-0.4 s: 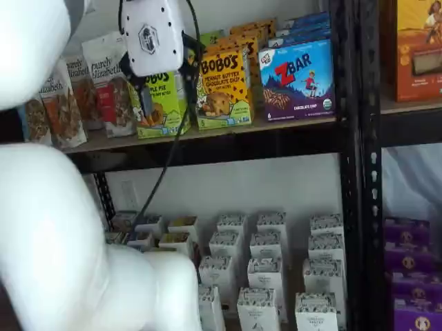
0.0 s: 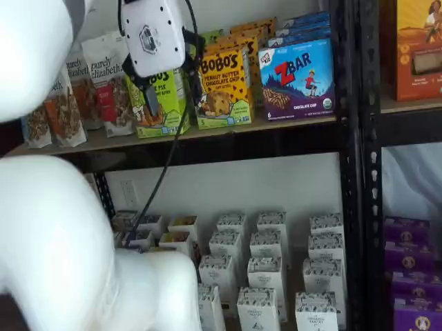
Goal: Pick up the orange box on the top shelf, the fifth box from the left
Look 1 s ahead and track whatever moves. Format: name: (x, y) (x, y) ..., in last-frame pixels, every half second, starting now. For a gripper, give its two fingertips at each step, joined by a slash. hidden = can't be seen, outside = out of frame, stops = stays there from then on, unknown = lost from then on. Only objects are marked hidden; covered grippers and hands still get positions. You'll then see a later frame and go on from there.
gripper: (159, 110)/(198, 101) (158, 109)/(198, 101) (161, 97)/(199, 91)

